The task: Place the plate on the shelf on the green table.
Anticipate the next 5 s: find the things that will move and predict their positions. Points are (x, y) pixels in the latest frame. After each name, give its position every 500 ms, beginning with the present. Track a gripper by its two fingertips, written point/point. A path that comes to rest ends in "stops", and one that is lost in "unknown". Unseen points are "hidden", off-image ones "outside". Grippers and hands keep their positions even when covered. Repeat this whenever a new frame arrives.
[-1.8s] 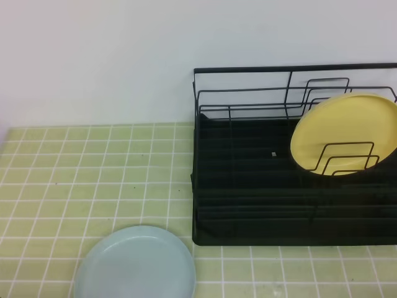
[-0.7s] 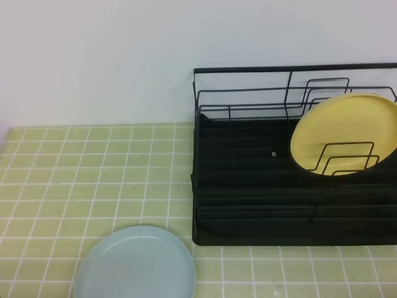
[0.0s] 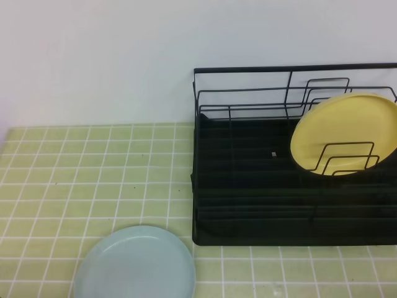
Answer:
left gripper: outside (12, 291)/(18, 297) (20, 287)/(29, 295) (29, 283)/(41, 293) (43, 270)/(53, 287) (60, 250)/(65, 280) (67, 237)/(68, 264) (67, 231)/(70, 246) (75, 225)/(82, 245) (72, 225)/(79, 242) (76, 223)/(83, 245)
right gripper: outside outside outside outside outside outside outside (379, 252)/(381, 267) (376, 255)/(378, 270) (374, 258)/(376, 274) (374, 260)/(376, 276)

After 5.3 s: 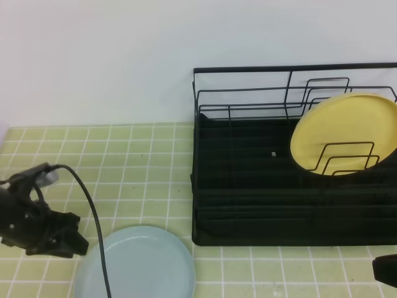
light blue plate: (135, 274) (133, 262) (132, 251) (163, 205) (196, 170) (239, 183) (282, 195) (308, 207) (345, 120) (360, 104) (352, 115)
left gripper: (79, 222)/(86, 248) (84, 217)/(87, 242) (89, 211)/(87, 235) (106, 165)/(107, 181) (128, 128)/(131, 139) (170, 127)/(173, 143) (212, 126)/(215, 147) (274, 130)/(274, 149) (194, 151)/(193, 165) (164, 159)/(162, 169) (160, 144)/(158, 155)
right gripper: (373, 261)/(376, 278) (374, 265)/(377, 281) (375, 268)/(377, 284) (372, 235)/(374, 250) (368, 208)/(369, 224) (356, 210)/(358, 224) (344, 211)/(347, 225) (367, 199)/(370, 209) outside outside outside

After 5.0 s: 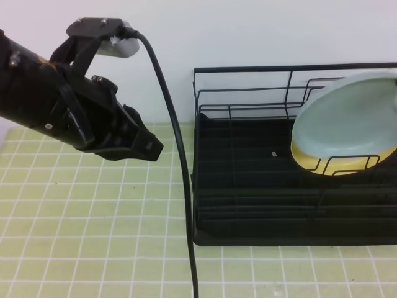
light blue plate: (352, 115) (342, 137) (357, 150) stops
left gripper: (160, 144)/(158, 155) (160, 145)/(158, 156) (159, 156)/(157, 167) (169, 146)/(167, 157) (138, 150)/(130, 181) (100, 213)/(93, 268) (97, 233)/(88, 287) (92, 230)/(84, 284) (67, 234)/(61, 281) (12, 281)/(5, 297) outside

